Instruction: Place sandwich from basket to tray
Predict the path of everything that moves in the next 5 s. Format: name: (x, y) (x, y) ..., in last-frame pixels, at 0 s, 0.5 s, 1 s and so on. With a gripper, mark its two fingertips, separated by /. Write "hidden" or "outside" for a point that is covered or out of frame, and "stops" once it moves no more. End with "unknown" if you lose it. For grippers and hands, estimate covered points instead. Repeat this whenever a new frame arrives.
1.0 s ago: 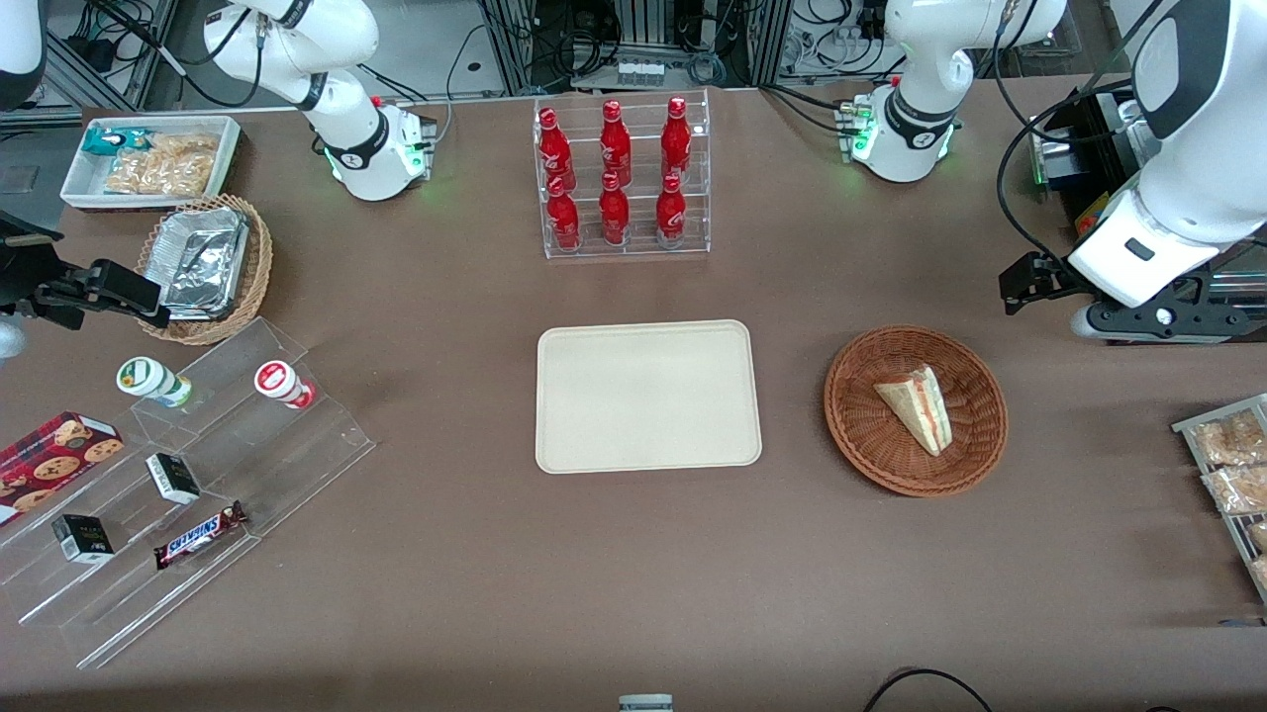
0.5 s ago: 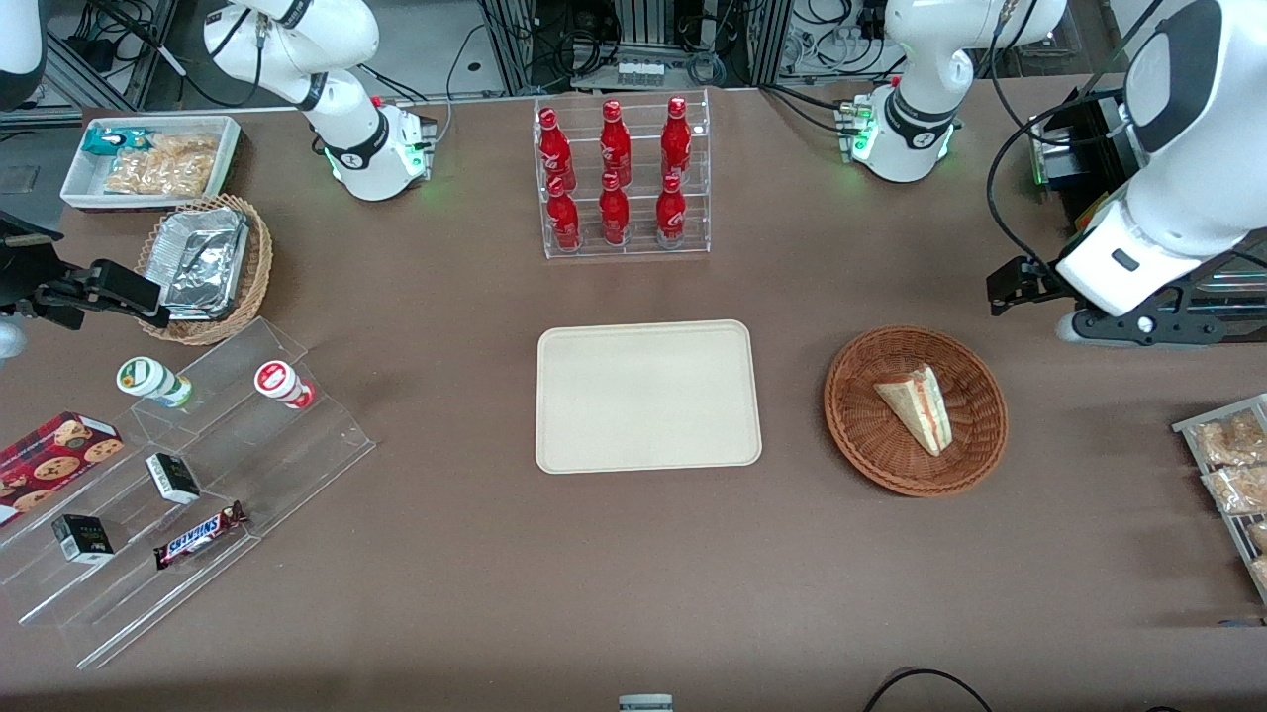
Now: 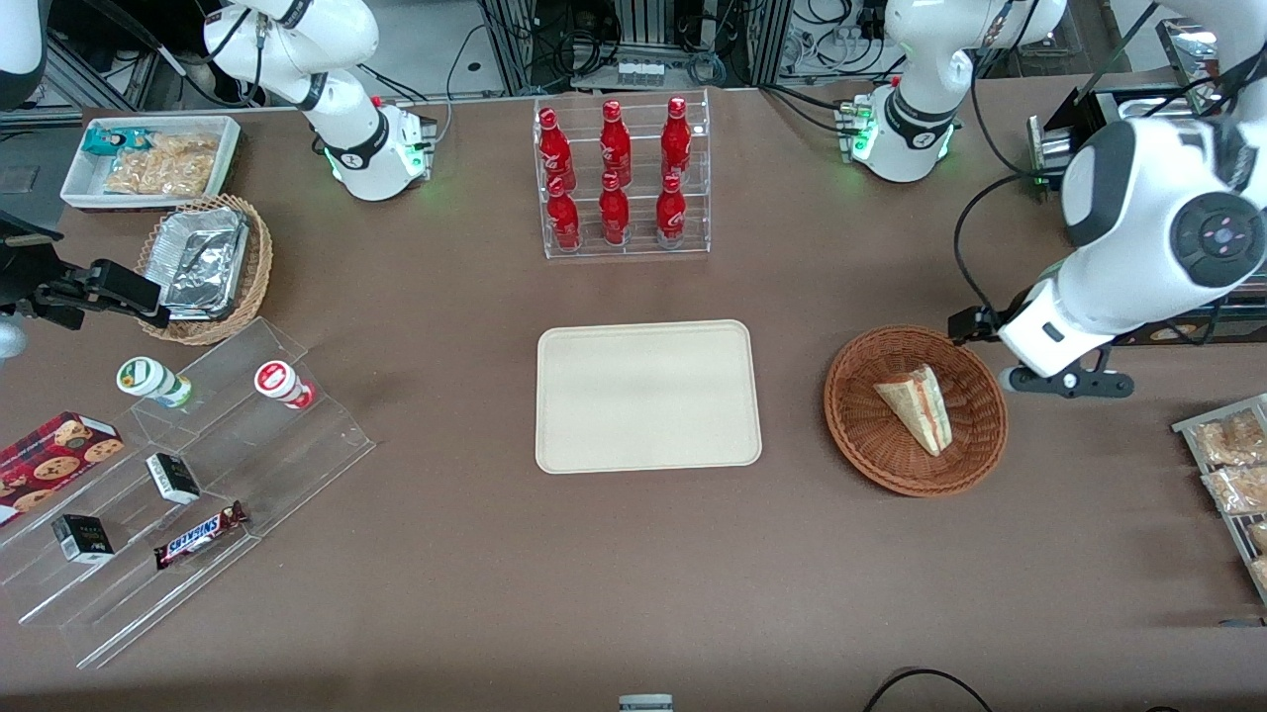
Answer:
triangular sandwich: (917, 407) (917, 407) (917, 407) (917, 407) (917, 407) (921, 412) (869, 410) (749, 413) (695, 406) (656, 397) (651, 396)
gripper: (961, 337)/(1028, 341) (924, 368)/(983, 369) (914, 384)/(964, 365) (903, 401)/(942, 369) (898, 399)/(933, 370) (913, 398)/(923, 391) (871, 389)/(879, 385) (740, 378)/(749, 376) (648, 360)/(656, 358) (648, 366)/(655, 365) (639, 372)/(667, 367)

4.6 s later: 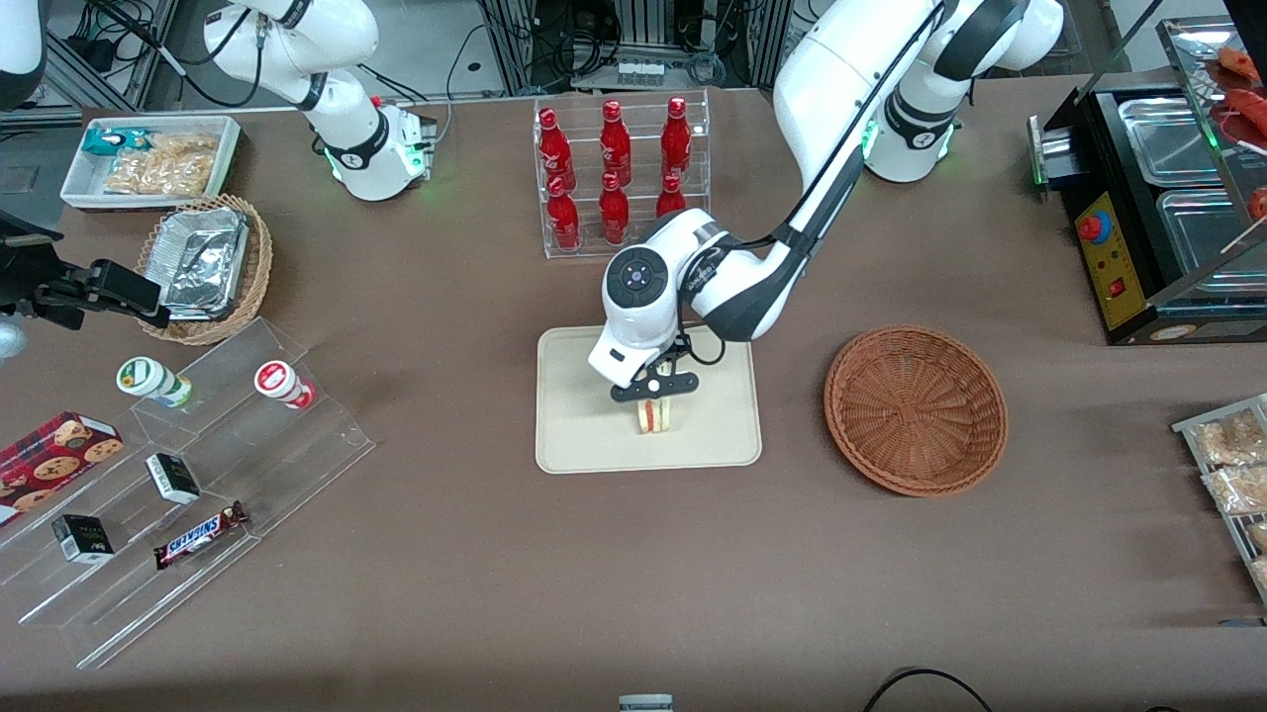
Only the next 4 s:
gripper: (648, 367)/(656, 365) (635, 373)/(669, 367) (624, 363)/(681, 353) (688, 372)/(747, 352) (770, 383)/(830, 363) (877, 342)/(944, 330) (950, 287)/(1023, 286) (963, 288)/(1036, 285) (992, 276)/(1066, 271)

